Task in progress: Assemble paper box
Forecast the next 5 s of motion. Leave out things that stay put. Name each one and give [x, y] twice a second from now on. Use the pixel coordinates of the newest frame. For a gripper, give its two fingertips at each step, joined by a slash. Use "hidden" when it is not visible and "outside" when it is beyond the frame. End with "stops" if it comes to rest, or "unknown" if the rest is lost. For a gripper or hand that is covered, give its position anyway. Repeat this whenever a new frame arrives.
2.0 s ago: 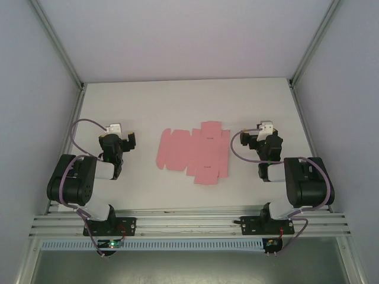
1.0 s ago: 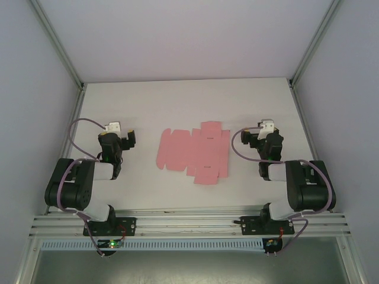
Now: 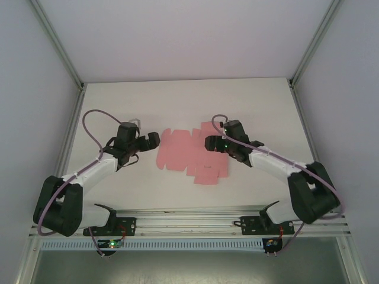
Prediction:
pink cardboard box blank: [194, 151] [192, 149] [190, 146] [191, 142] [191, 125] [193, 128] [190, 134] [187, 141] [184, 151] [182, 156] [184, 157]
robot's left gripper: [138, 140]/[157, 136] [150, 144]/[166, 140] [161, 143]/[171, 140] [169, 134]/[169, 134] [164, 125]/[165, 125] [163, 128]/[164, 128] [160, 127]/[160, 128] [153, 131]/[158, 132] [126, 149]/[145, 143] [125, 151]/[145, 145] [128, 153]/[148, 147]
robot's right gripper: [207, 139]/[222, 140] [208, 143]/[218, 144] [206, 141]/[215, 141] [207, 138]/[219, 138] [224, 133]/[235, 134] [222, 134]/[226, 133] [222, 138]/[224, 136] [222, 141]/[222, 141] [210, 153]/[210, 153] [206, 145]/[206, 145] [206, 139]/[206, 139]

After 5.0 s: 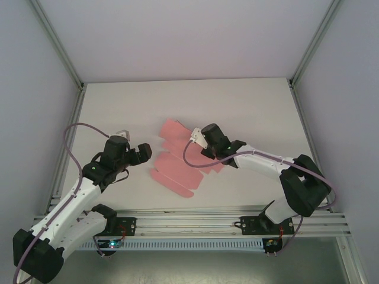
pink cardboard box blank: [184, 157] [183, 161] [183, 163] [183, 164] [182, 165] [182, 164] [179, 163] stops
robot's left gripper: [128, 153]/[148, 147] [132, 149]/[151, 144] [143, 122]/[163, 119] [162, 124]/[172, 124] [168, 134]/[175, 135] [174, 141]/[179, 141] [178, 137]/[183, 136] [144, 143]/[162, 139] [124, 160]/[144, 152] [135, 156]/[154, 150] [138, 154]/[156, 150]
robot's right gripper: [206, 139]/[206, 139] [201, 139]/[201, 139] [199, 138]/[200, 138] stops

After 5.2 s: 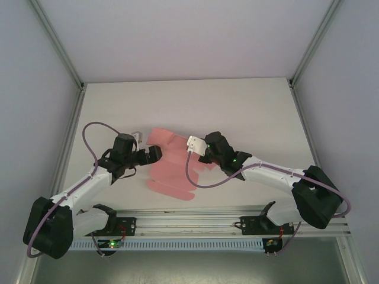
pink cardboard box blank: [178, 163] [179, 163] [179, 163] [178, 163] [178, 164] [177, 164] [178, 163] [178, 162] [180, 163] [183, 165] [188, 167]
robot's left gripper: [143, 154]/[160, 150] [153, 152]/[160, 150] [160, 153]/[160, 153] [165, 153]/[165, 153] [172, 153]/[174, 154] [154, 147]/[176, 151] [116, 145]/[138, 137] [121, 138]/[141, 131] [142, 138]/[157, 137] [153, 146]/[164, 148] [160, 151]/[167, 154]

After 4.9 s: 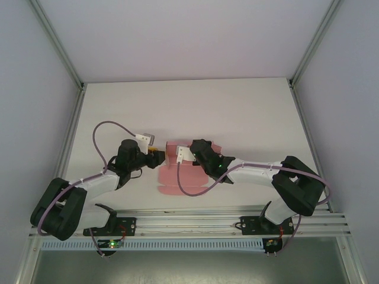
pink cardboard box blank: [187, 166] [192, 167] [193, 168] [191, 169] [190, 169] [189, 168] [189, 167] [189, 166] [187, 164] [185, 162] [182, 159]
robot's left gripper: [159, 149]/[166, 151] [165, 155]/[172, 159] [168, 155]/[176, 160] [170, 154]/[178, 159] [172, 150]/[178, 153] [173, 147]/[174, 148] [173, 145]/[174, 146] [172, 144]/[173, 144] [172, 145]/[173, 145] [165, 142]/[166, 142] [164, 140]/[165, 140]
robot's right gripper: [193, 142]/[193, 141] [197, 143]/[197, 143] [200, 144]/[200, 144] [198, 146]/[198, 146] [198, 147]/[198, 147] [197, 147]/[197, 147] [197, 147]/[197, 147] [196, 147]/[196, 146] [194, 147]/[195, 145] [193, 144]/[207, 125] [212, 117]/[235, 108]

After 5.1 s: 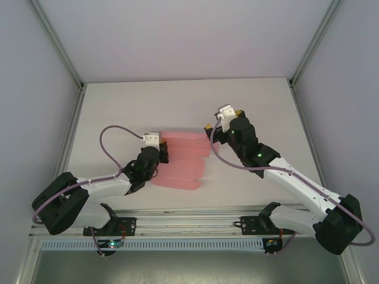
pink cardboard box blank: [182, 159] [179, 162] [177, 164] [177, 162] [177, 158] [178, 155] [179, 153] [176, 153] [175, 155] [172, 158] [171, 158]
robot's left gripper: [163, 140]/[164, 140] [161, 143]/[162, 143] [161, 145]/[162, 145] [161, 145]/[161, 145] [157, 143]/[158, 143] [157, 141]/[158, 141] [158, 140]/[159, 140] [154, 141]/[155, 141] stops
robot's right gripper: [209, 122]/[231, 112] [201, 135]/[220, 123] [195, 141]/[211, 126] [194, 147]/[202, 128] [194, 132]/[195, 131] [191, 127]/[193, 126] [183, 134]/[193, 129] [208, 145]/[229, 139] [205, 146]/[226, 139] [192, 145]/[211, 137] [197, 141]/[217, 132]

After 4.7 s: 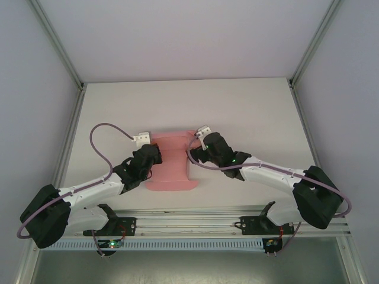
pink cardboard box blank: [171, 160] [172, 157] [173, 155] [172, 156] [173, 156] [171, 158] [171, 160] [171, 159] [174, 153] stops
robot's right gripper: [189, 147]/[207, 137] [198, 140]/[219, 131] [194, 154]/[213, 145] [200, 161]/[218, 154] [220, 136]/[240, 133] [204, 137]/[218, 129] [188, 144]/[199, 134] [181, 143]/[187, 137] [187, 131]/[188, 130] [193, 124]/[196, 124] [183, 139]/[197, 129]

